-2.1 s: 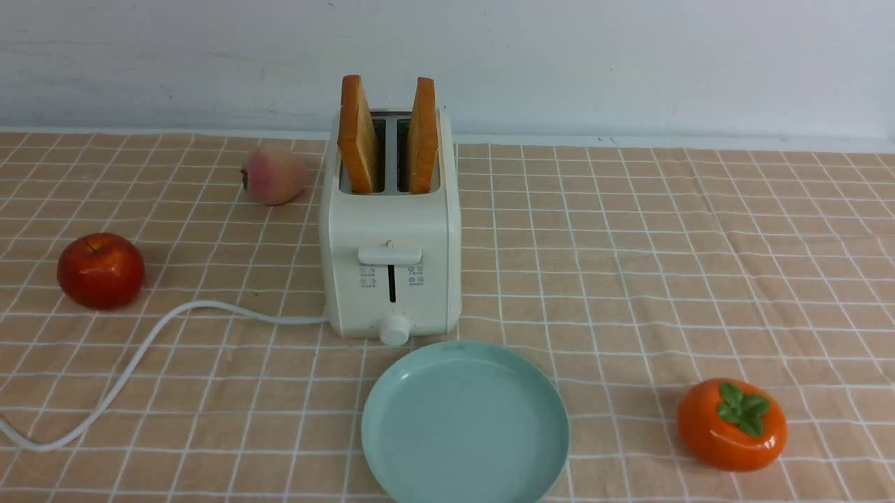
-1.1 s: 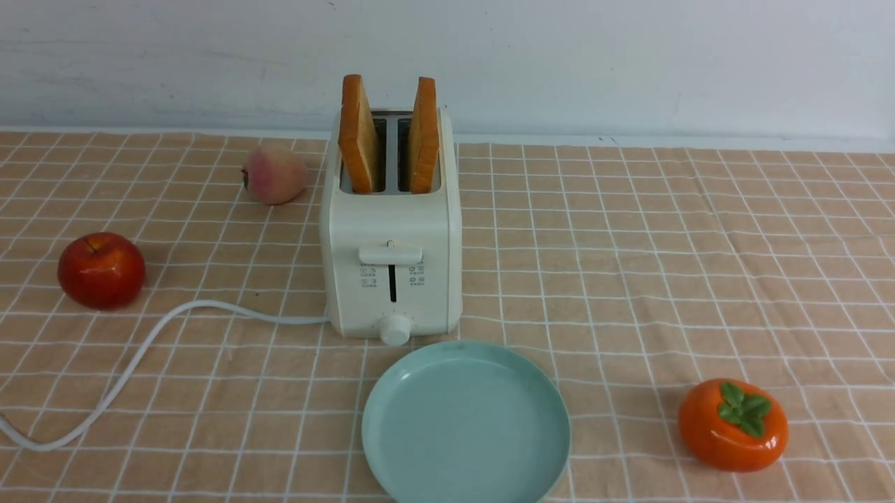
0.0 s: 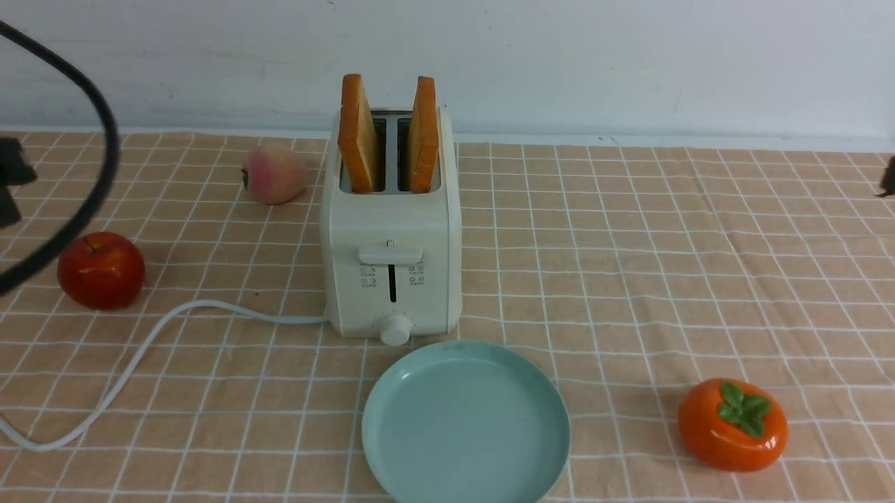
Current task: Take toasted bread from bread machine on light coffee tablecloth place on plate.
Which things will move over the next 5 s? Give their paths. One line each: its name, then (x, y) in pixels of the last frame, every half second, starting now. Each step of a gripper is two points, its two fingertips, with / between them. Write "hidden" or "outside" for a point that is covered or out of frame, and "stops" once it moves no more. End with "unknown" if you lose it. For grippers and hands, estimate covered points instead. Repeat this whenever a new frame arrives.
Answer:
toasted bread slice: (422, 142) (422, 142) (422, 142) (444, 104) (466, 66) (488, 28) (397, 395) (447, 432) (453, 446) stops
robot's left gripper: outside/(0, 204) (18, 260)/(59, 244) (38, 286)/(78, 269) (36, 304)/(76, 286) (36, 311)/(76, 293) (38, 312)/(79, 295) (49, 318)/(88, 299) (47, 334)/(87, 315) (143, 167)/(186, 150) (308, 99)/(360, 86) (343, 137)/(370, 133)
robot's right gripper: outside (732, 271)/(765, 275) (622, 198)/(650, 199) (421, 100)/(472, 102) (415, 115)/(424, 116) outside (408, 342)/(418, 344) (463, 399)/(503, 393) (632, 192)/(706, 178) (700, 248)/(769, 234) (719, 253)/(787, 235)

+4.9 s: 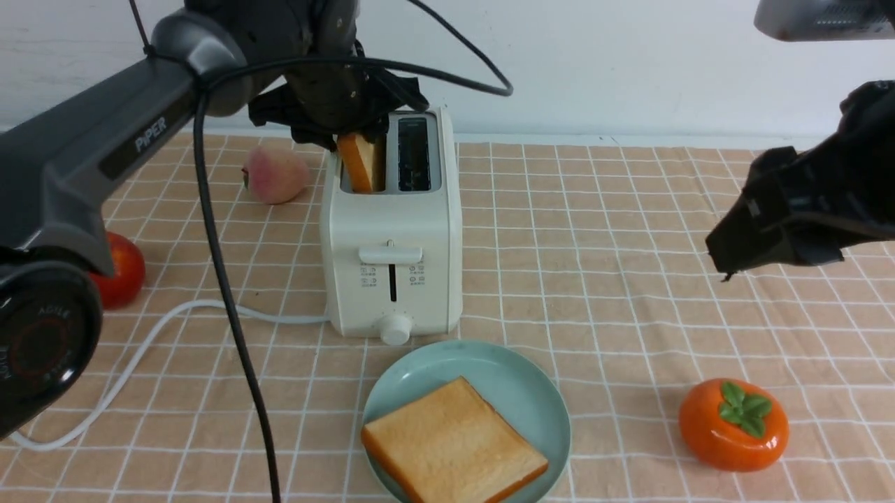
toasted bread slice: (358, 141) (326, 73) (450, 254) (506, 422) (464, 432) (457, 426) stops
robot's left gripper: (340, 139)/(377, 133) (312, 18)/(327, 15) (448, 201)/(466, 199) (504, 393)/(516, 386) (413, 391)/(479, 377) (127, 316)/(170, 296) (66, 374)/(66, 374) outside outside outside outside
robot's right gripper: (713, 255)/(782, 239) (732, 249)/(802, 230) (738, 240)/(808, 220) (732, 233)/(802, 213) (730, 242)/(800, 225) (809, 256)/(872, 240) outside outside stops

